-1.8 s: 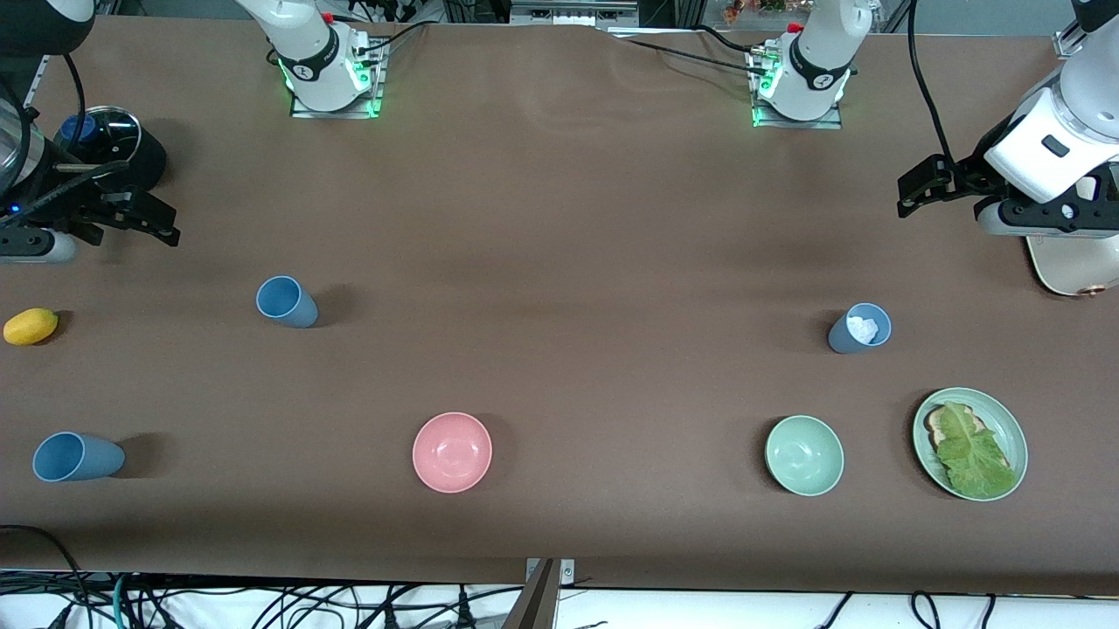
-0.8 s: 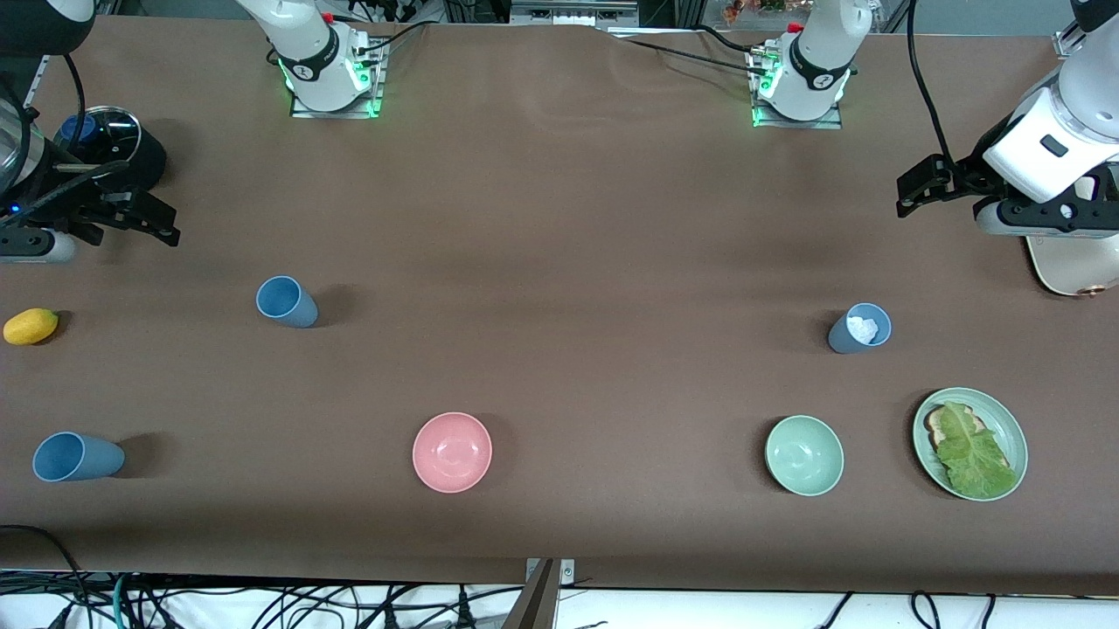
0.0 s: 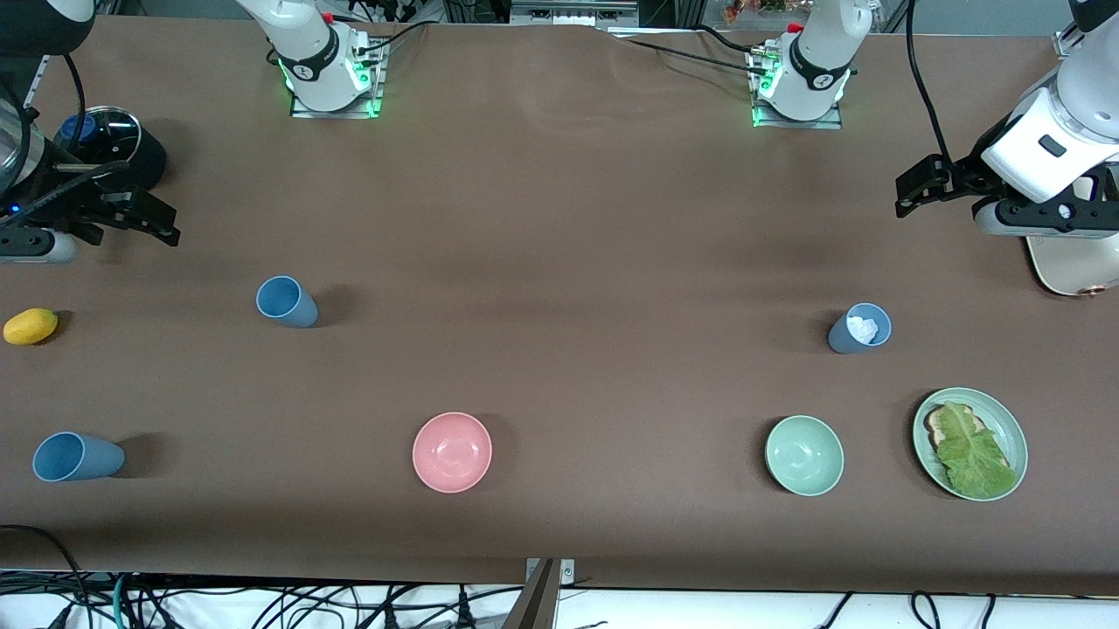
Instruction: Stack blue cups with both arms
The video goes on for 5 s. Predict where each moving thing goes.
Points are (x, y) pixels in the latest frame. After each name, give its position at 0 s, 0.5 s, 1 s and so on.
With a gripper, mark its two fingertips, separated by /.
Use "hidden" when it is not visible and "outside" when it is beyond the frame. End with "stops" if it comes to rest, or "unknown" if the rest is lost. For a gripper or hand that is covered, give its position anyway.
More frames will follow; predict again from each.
blue cup with white paper: (858, 328) (858, 328) (858, 328) (858, 328) (858, 328) (858, 328) (825, 328) (735, 318) (663, 314) (657, 321) (657, 323)
robot's left gripper: (900, 210)/(971, 214) (897, 220)/(965, 223) (878, 260)/(941, 261) (883, 306)/(937, 308) (873, 319)/(926, 322) (868, 323)/(898, 325) (857, 332)/(859, 333) (747, 313)/(749, 313) (679, 306)/(682, 305) (669, 320)/(687, 315) (708, 320)/(758, 302)
robot's right gripper: (103, 239)/(173, 240) (103, 239)/(173, 240) (104, 239)/(174, 240) (104, 239)/(174, 240) (105, 237)/(175, 239) (127, 245)/(193, 246) (164, 282)/(222, 284) (208, 303)/(259, 304) (226, 304)/(274, 304) (248, 302)/(273, 302) (252, 300)/(254, 300)

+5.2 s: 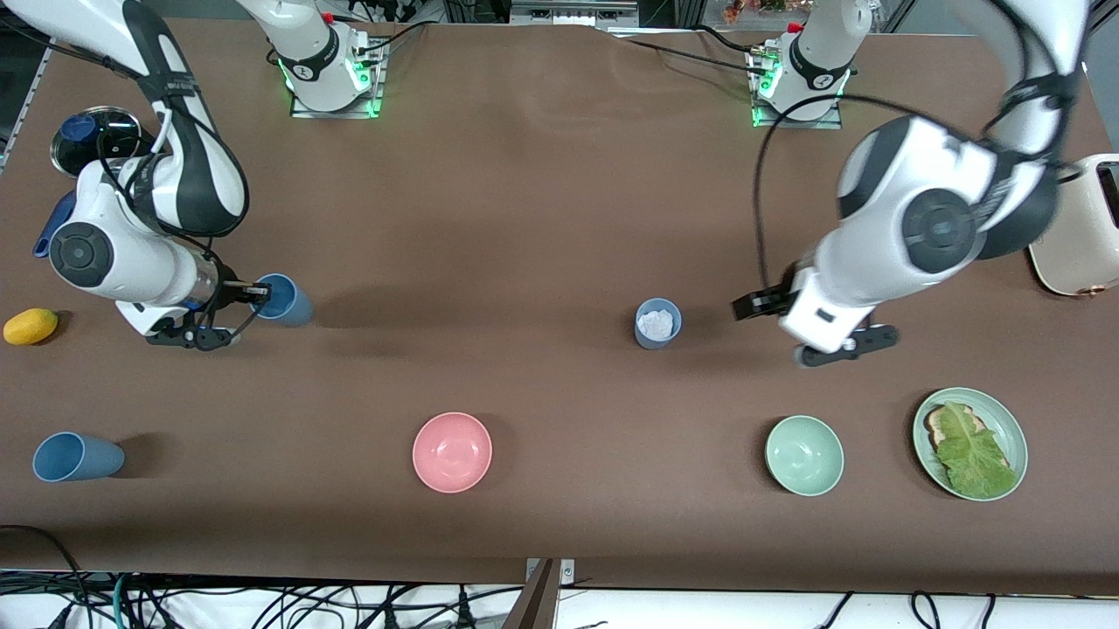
empty blue cup: (282, 301) (360, 295) (471, 290) (565, 282) (606, 284) (645, 287) (652, 292) (652, 296) (652, 300) (650, 307) (656, 313)
robot's left gripper: (745, 310)/(800, 297) (815, 244)/(880, 245) (852, 232)/(920, 240) (893, 228)/(961, 241) (886, 226)/(954, 240) (887, 226)/(954, 239) (889, 227)/(956, 239) (894, 226)/(963, 239) (906, 227)/(975, 239) (903, 217)/(972, 227) (902, 217)/(970, 227)
robot's right gripper: (257, 299)/(260, 299) (338, 292)/(341, 292) (452, 283)/(454, 284) (547, 271)/(549, 272) (615, 259)/(617, 260) (638, 273)/(639, 275) (636, 279)/(638, 281) (636, 282)/(638, 284) (638, 286)/(640, 287) (634, 295)/(636, 296) (627, 291)/(643, 304)

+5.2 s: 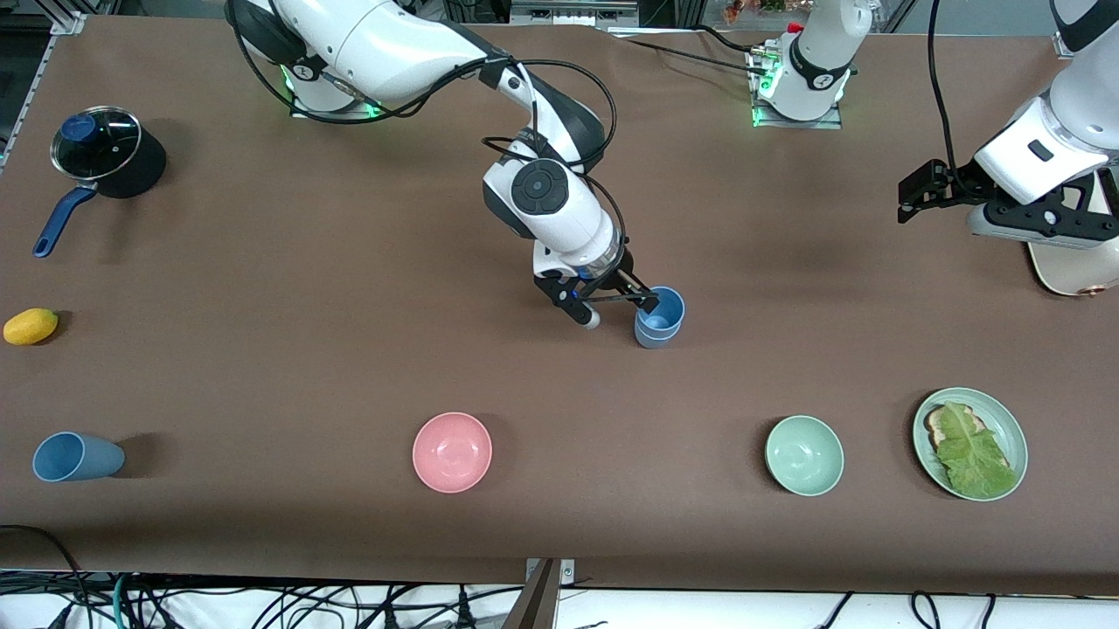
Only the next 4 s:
robot's right gripper: (623, 288)/(647, 308) (590, 283)/(626, 316) (517, 277)/(560, 307) (441, 276)/(490, 300) (342, 270)/(398, 285) (224, 245)/(284, 255) (118, 206)/(185, 209) (92, 199)/(161, 202) (93, 201)/(162, 204)

